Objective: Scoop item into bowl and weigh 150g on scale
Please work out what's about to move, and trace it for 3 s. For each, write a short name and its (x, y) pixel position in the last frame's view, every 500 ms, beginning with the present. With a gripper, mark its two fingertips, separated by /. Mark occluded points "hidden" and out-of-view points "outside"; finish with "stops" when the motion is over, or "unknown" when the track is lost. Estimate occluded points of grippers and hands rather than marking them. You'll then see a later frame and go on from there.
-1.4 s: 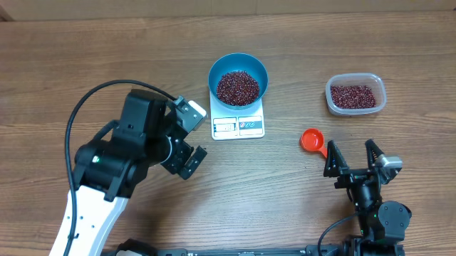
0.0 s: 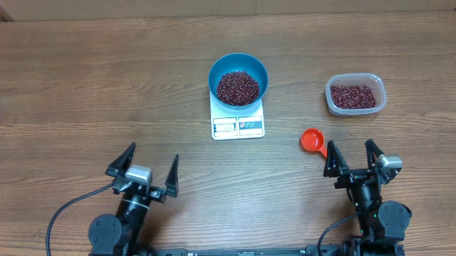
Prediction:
robot's left gripper: (135, 144)/(175, 155) (130, 146)/(169, 150) stops

